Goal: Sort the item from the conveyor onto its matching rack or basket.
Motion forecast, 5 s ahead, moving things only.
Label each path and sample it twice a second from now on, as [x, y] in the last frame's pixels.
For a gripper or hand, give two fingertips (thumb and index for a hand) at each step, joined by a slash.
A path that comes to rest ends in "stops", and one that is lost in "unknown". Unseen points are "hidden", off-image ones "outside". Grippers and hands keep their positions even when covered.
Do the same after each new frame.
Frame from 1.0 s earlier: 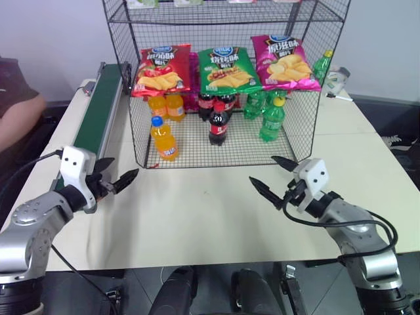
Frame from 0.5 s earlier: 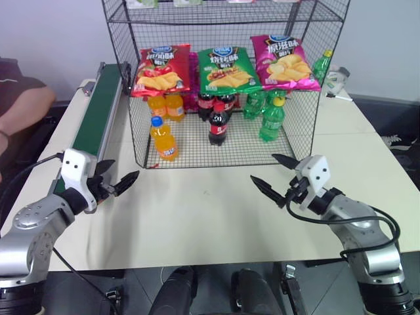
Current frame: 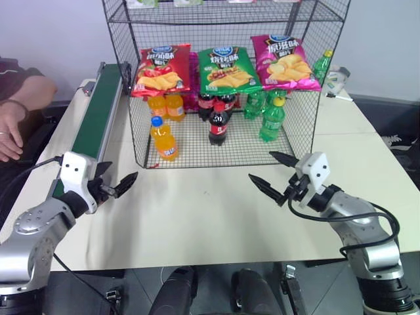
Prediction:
orange soda bottle with blue cap: [164, 140] [164, 140] [157, 140] [64, 82] [81, 58] [94, 70] [92, 83] [91, 95] [85, 110] [78, 125] [67, 146]
left gripper: [113, 161]/[138, 172] [114, 163]/[139, 173] [115, 158]/[140, 167] [108, 155]/[135, 161] [97, 148]/[127, 153] [95, 147]/[125, 153] [59, 150]/[93, 150] [42, 153]/[79, 150] [39, 154]/[76, 150] stops
right gripper: [248, 174]/[269, 152] [249, 176]/[270, 155] [253, 170]/[274, 150] [249, 170]/[270, 150] [251, 168]/[273, 148] [248, 177]/[268, 157] [236, 180]/[254, 158] [229, 179]/[246, 156] stops
human hand: [22, 146]/[22, 153] [156, 112]/[165, 116] [143, 118]/[151, 122] [37, 49]/[54, 41] [58, 37]/[75, 33] [71, 48]/[91, 43] outside outside outside outside outside

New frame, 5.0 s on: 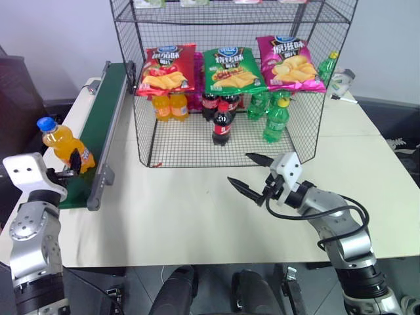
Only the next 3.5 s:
orange soda bottle with blue cap: [67, 146] [62, 163] [82, 135] [154, 141] [172, 136] [170, 139] stops
left gripper: [39, 154]/[76, 148] [45, 148]/[75, 144] [70, 121]/[100, 120] [144, 128]/[167, 129] [160, 124]/[182, 125] [154, 125]/[182, 126] [149, 129]/[176, 135] [144, 133]/[169, 144]
right gripper: [227, 177]/[245, 154] [226, 178]/[243, 155] [226, 177]/[244, 154] [231, 175]/[250, 152] [235, 174]/[255, 153] stops

